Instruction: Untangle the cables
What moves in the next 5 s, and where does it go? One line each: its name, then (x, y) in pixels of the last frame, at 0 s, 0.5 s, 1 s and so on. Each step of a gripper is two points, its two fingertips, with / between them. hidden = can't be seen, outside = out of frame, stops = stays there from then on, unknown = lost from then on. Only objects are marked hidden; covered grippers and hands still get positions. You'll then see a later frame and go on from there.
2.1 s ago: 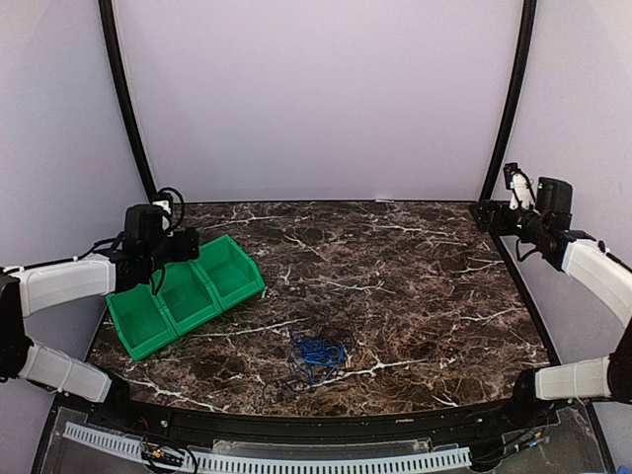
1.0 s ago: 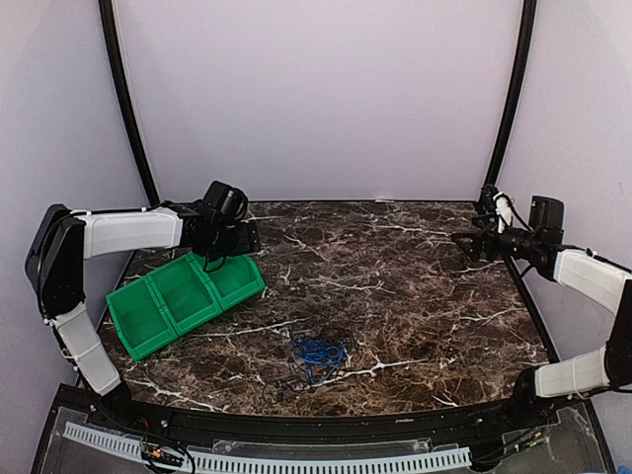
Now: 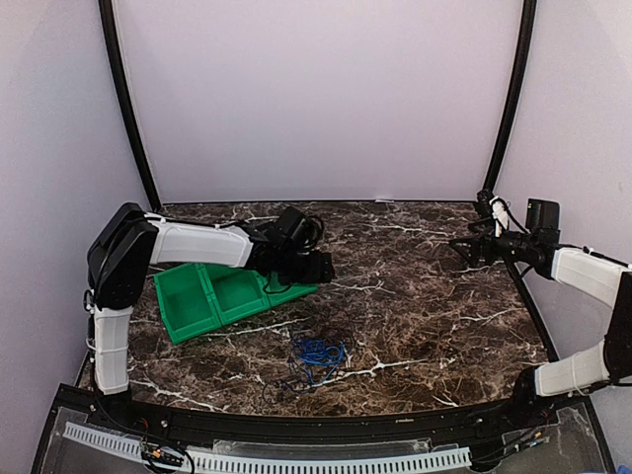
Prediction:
green three-compartment bin: (236, 288) (268, 280) stops
thin black cable: (325, 342) (325, 342) (325, 342) (325, 342) (325, 342) (325, 342) (324, 327) (325, 318) (327, 313) (332, 301) (334, 290)
thin black cable: (323, 350) (323, 350) (323, 350) (323, 350) (323, 350) (323, 350) (323, 348) (323, 346) (323, 344) (326, 340) (332, 335)
bright blue cable: (319, 355) (319, 355) (319, 355) (319, 355) (319, 355) (319, 355) (320, 353) (320, 352) (320, 351) (322, 349) (330, 345)
dark navy cable: (303, 368) (303, 368) (303, 368) (303, 368) (303, 368) (303, 368) (303, 367) (303, 366) (303, 366) (306, 364) (313, 359)
robot's left gripper: (304, 277)/(334, 275) (342, 268)/(368, 273) (287, 264)/(307, 274) (276, 312)/(294, 320) (288, 310)/(306, 317) (291, 303)/(309, 311) (305, 275)/(325, 287) (323, 273)/(340, 281) (341, 264)/(346, 266) (327, 272)/(327, 272) (318, 265)/(318, 265)
robot's right gripper: (451, 242)/(469, 227) (447, 244)/(463, 228) (384, 283)/(385, 265) (349, 304)/(348, 294) (349, 315)/(349, 308) (349, 311)/(349, 311) (343, 275)/(343, 274) (342, 269)/(342, 269) (344, 265)/(344, 264) (366, 215)/(366, 214) (381, 215)/(381, 215)

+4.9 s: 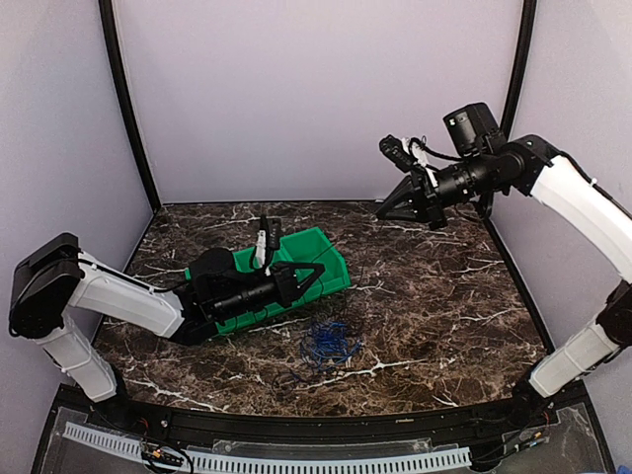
thin black cable: (338, 289) (320, 292) (307, 287) (287, 272) (224, 185) (167, 146) (48, 129) (159, 187) (164, 192) (181, 216) (187, 212)
bright blue cable: (331, 345) (327, 347) (325, 347) (325, 350) (323, 351) (320, 352) (313, 351) stops
dark navy cable: (314, 358) (311, 361) (309, 361) (307, 362) (306, 363) (303, 363) (299, 361) stops
robot's left gripper: (320, 266)/(321, 266) (305, 224)/(306, 224) (287, 225)/(288, 225) (262, 203)/(263, 203) (144, 25)/(145, 24) outside outside (126, 78)/(127, 78) (145, 63)/(146, 63) (171, 115)/(172, 115) (158, 86)/(160, 86)
robot's right gripper: (378, 214)/(378, 213) (372, 254)/(372, 240) (323, 316)/(324, 294) (315, 335)/(316, 330) (310, 330)/(312, 326) (310, 334)/(312, 326) (311, 337)/(315, 328) (327, 293)/(330, 270) (404, 267)/(411, 247) (420, 279)/(429, 258) (423, 276)/(433, 253)

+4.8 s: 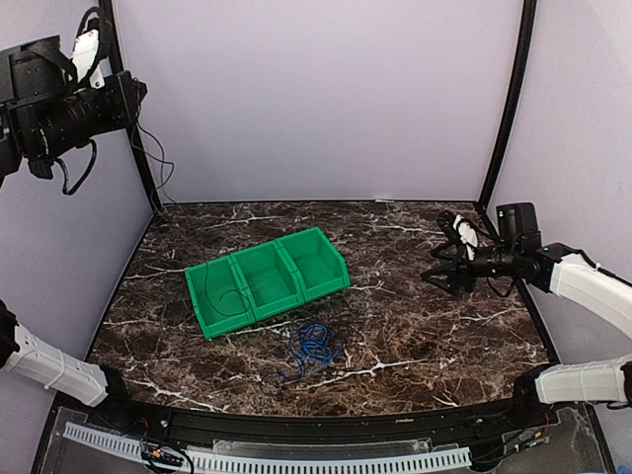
thin black cable: (181, 215) (195, 207) (197, 204) (192, 213) (202, 259) (212, 284) (217, 293) (220, 300) stops
robot's left gripper: (146, 89)/(147, 89) (173, 88)/(174, 87) (168, 79)/(170, 79) (173, 95)/(174, 95) (200, 176)/(201, 177) (207, 230)/(208, 231) (213, 264)/(214, 264) (218, 284)/(219, 284) (215, 290)/(216, 290) (195, 261)/(217, 261) (219, 267)/(240, 264)
robot's right gripper: (422, 276)/(433, 254) (422, 278)/(432, 255) (422, 282)/(431, 259) (421, 283)/(430, 261) (420, 286)/(429, 264) (420, 287)/(429, 265) (420, 289)/(428, 267) stops

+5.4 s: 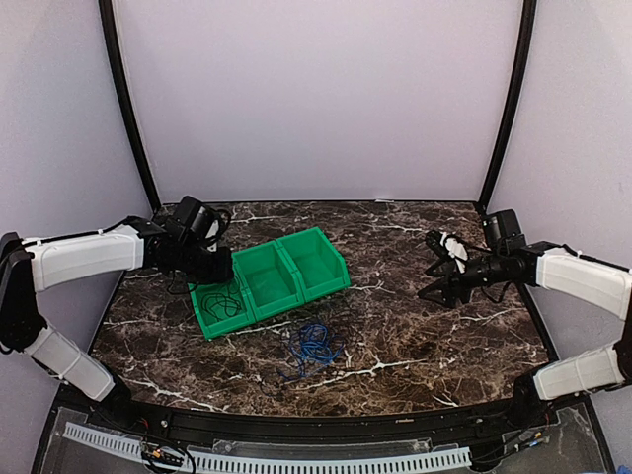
thin black cable: (329, 333) (329, 333) (329, 333) (329, 333) (329, 333) (331, 332) (337, 326) (352, 287) (373, 236) (381, 234) (374, 275)
robot's left gripper: (230, 275)/(232, 275) (216, 287)/(217, 287) (202, 257)/(218, 256) (273, 250)/(293, 254) (288, 264)/(304, 266) (309, 291)/(324, 303) (341, 296)/(355, 309) (352, 301)/(360, 306) (353, 301)/(357, 303) (341, 304)/(352, 311) (346, 266)/(363, 280)
robot's right gripper: (419, 294)/(428, 273) (419, 294)/(427, 273) (415, 292)/(422, 274) (377, 302)/(380, 293) (357, 328)/(360, 321) (359, 314)/(359, 314) (363, 305)/(363, 304) (367, 247)/(367, 247) (438, 100)/(438, 99) (424, 162)/(424, 162) (407, 216)/(407, 215)

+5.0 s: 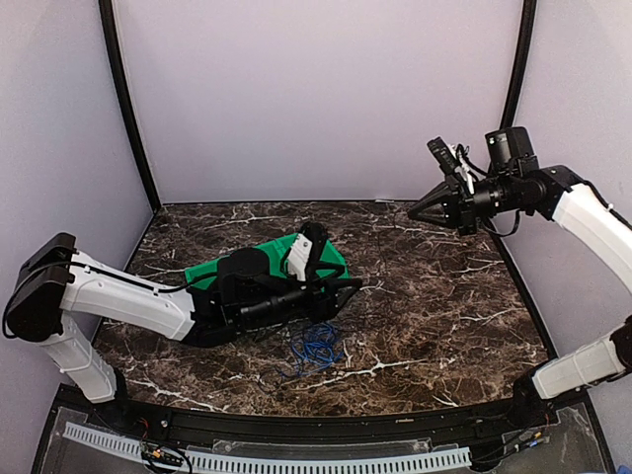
thin black cable: (374, 275) (372, 282) (370, 286) (359, 288) (343, 290) (321, 273) (272, 202) (195, 152) (85, 147) (198, 173) (188, 211)
robot's left gripper: (344, 269)/(361, 283) (378, 223)/(396, 237) (383, 237)/(387, 241) (355, 244)/(356, 244) (319, 254)/(320, 255) (289, 231)/(290, 231) (210, 106)/(211, 106) (119, 29)/(120, 29) (109, 27)/(110, 26) (151, 95)/(152, 95) (192, 158)/(193, 159)
robot's right gripper: (409, 214)/(409, 214) (400, 228)/(400, 228) (398, 233)/(398, 232) (388, 260)/(389, 243) (362, 324)/(366, 304) (359, 325)/(361, 320) (357, 323)/(359, 318) (355, 325)/(360, 316) (359, 325)/(364, 312) (373, 293)/(380, 256) (390, 315)/(395, 280)

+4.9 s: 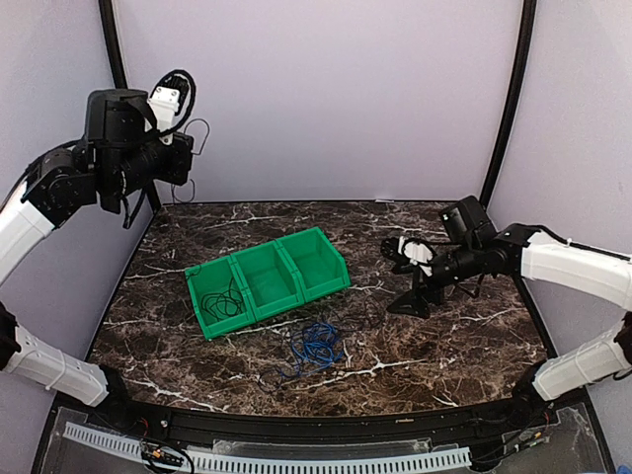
thin black cable: (186, 206) (203, 244) (215, 276) (217, 290) (222, 295) (221, 299) stops
robot's left gripper: (188, 143)/(189, 143) (195, 177)/(196, 177) (205, 220)/(206, 220) (216, 255)/(217, 255) (218, 276)/(219, 276) (214, 293)/(215, 294) (203, 291)/(216, 292) (204, 249)/(222, 249) (280, 273)/(296, 277) (327, 304)/(344, 310) (357, 286)/(377, 293)
robot's right gripper: (389, 309)/(394, 271) (396, 315)/(403, 281) (397, 314)/(403, 280) (397, 317)/(402, 283) (396, 319)/(402, 286) (397, 320)/(402, 288) (397, 320)/(401, 288) (395, 310)/(403, 287) (377, 303)/(385, 288) (378, 298)/(378, 297) (378, 292)/(379, 292)

